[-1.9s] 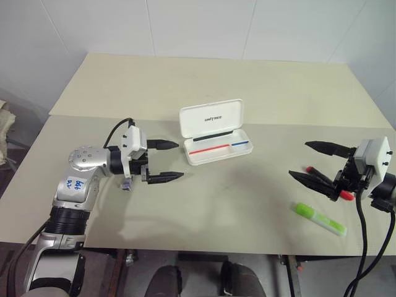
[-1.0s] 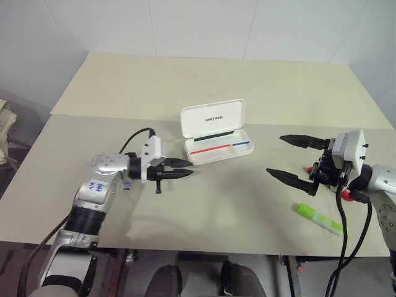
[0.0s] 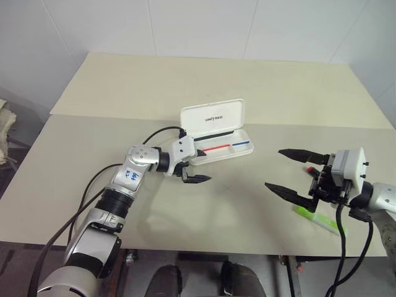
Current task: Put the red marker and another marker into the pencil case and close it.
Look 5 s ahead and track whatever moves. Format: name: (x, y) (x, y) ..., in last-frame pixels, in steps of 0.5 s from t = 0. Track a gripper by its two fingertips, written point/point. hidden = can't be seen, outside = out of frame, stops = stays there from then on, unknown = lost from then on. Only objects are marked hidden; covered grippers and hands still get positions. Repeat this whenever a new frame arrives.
white pencil case: (216, 132) (218, 133) (220, 133) (222, 148) (232, 158) (235, 165) (236, 165) (236, 165) (235, 165) (233, 165) (231, 164)
left gripper: (207, 155)/(212, 178) (207, 157)/(210, 172) (207, 160)/(208, 166) (204, 174)/(204, 177) (209, 183)/(210, 186) (212, 189)/(213, 193) (211, 184)/(210, 203) (209, 171)/(208, 200) (200, 157)/(199, 187) (184, 146)/(184, 176) (168, 136)/(169, 165)
right gripper: (278, 152)/(264, 183) (284, 154)/(272, 186) (290, 156)/(279, 189) (291, 154)/(281, 189) (289, 155)/(279, 190) (289, 156)/(279, 191) (286, 156)/(276, 190) (298, 157)/(287, 187) (322, 166)/(308, 189) (324, 170)/(312, 187) (326, 174)/(316, 184)

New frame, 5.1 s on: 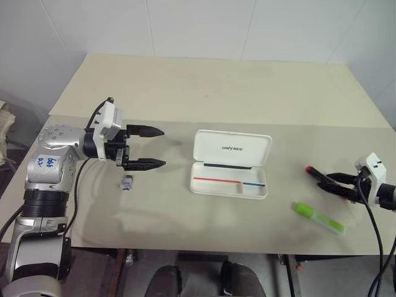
red and black marker: (329, 183) (306, 173) (272, 162) (238, 167) (226, 170) (229, 170) stops
green highlighter: (319, 218) (314, 213) (315, 215) (316, 216) (316, 215) (317, 217) (319, 218) (319, 218) (318, 217) (304, 200) (267, 183)
left gripper: (165, 134)/(166, 163) (168, 135)/(171, 164) (172, 138)/(175, 167) (175, 142)/(179, 171) (177, 143)/(181, 173) (180, 150)/(183, 180) (186, 156)/(188, 187) (191, 161)/(192, 193) (190, 158)/(189, 190) (189, 155)/(188, 188) (183, 157)/(182, 188)
right gripper: (326, 175)/(317, 184) (303, 166)/(298, 173) (268, 157)/(265, 164) (235, 163)/(233, 171) (215, 155)/(215, 176) (218, 162)/(217, 194) (266, 182)/(258, 210) (313, 204)/(298, 225) (327, 207)/(316, 226) (307, 196)/(299, 208) (271, 179)/(265, 189)

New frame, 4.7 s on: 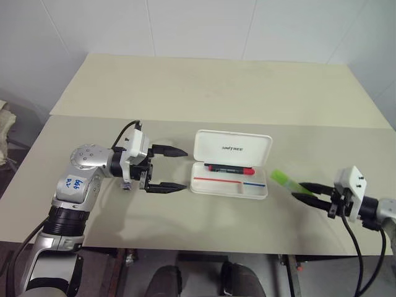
green highlighter: (294, 186) (250, 180) (219, 180) (214, 185) (214, 186) (214, 186) (214, 186) stops
small eraser in purple sleeve: (127, 183) (126, 183) (126, 183) (125, 184) (124, 184) (123, 184) (124, 184) (125, 182) (135, 175) (158, 165) (193, 161)
left gripper: (188, 154)/(187, 187) (179, 158)/(179, 189) (171, 161)/(172, 191) (170, 159)/(171, 189) (154, 159)/(159, 187) (127, 161)/(138, 185) (115, 170)/(133, 187) (117, 175)/(133, 184) (132, 172)/(141, 176) (157, 162)/(162, 167) (194, 156)/(198, 165)
right gripper: (299, 184)/(291, 193) (252, 175)/(248, 187) (221, 174)/(218, 187) (217, 171)/(215, 191) (231, 160)/(227, 188) (256, 152)/(249, 182) (264, 149)/(256, 180) (262, 148)/(254, 180) (262, 147)/(254, 179) (274, 152)/(267, 183) (294, 162)/(286, 194)

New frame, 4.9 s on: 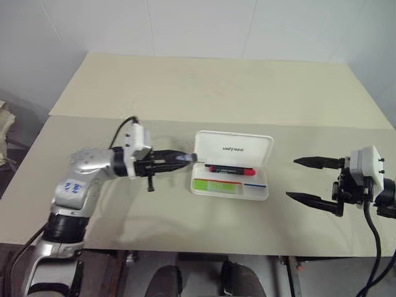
white pencil case: (232, 165) (234, 166) (236, 166) (236, 166) (236, 166) (235, 166) (234, 165) (236, 166) (235, 166) (236, 166) (235, 174)
small eraser in purple sleeve: (186, 158) (222, 173) (253, 186) (263, 188) (267, 187) (259, 192) (259, 192) (261, 193) (261, 193) (260, 193) hidden
left gripper: (187, 153)/(191, 162) (222, 168)/(225, 177) (252, 181)/(255, 189) (263, 183)/(266, 191) (268, 179)/(271, 192) (261, 172)/(262, 199) (223, 157)/(225, 181) (182, 139)/(186, 154) (194, 133)/(196, 140) (204, 128)/(205, 130) (216, 153)/(217, 156)
right gripper: (293, 161)/(286, 193) (299, 167)/(288, 199) (303, 172)/(289, 203) (301, 170)/(285, 202) (303, 169)/(286, 200) (301, 163)/(284, 195) (296, 158)/(281, 189) (297, 152)/(286, 183) (298, 152)/(287, 181) (299, 152)/(288, 180) (296, 154)/(283, 182)

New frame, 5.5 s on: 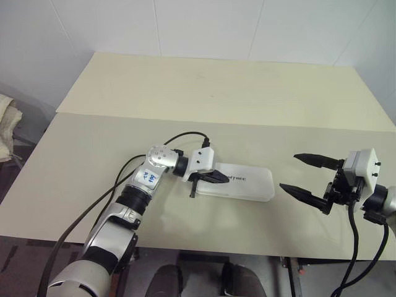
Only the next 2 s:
left gripper: (229, 178)/(230, 181) (232, 180)/(232, 183) (215, 158)/(215, 160) (188, 149)/(193, 162) (176, 145)/(186, 171)
right gripper: (293, 156)/(279, 184) (291, 153)/(275, 181) (286, 148)/(271, 176) (297, 150)/(281, 176) (308, 152)/(290, 177)

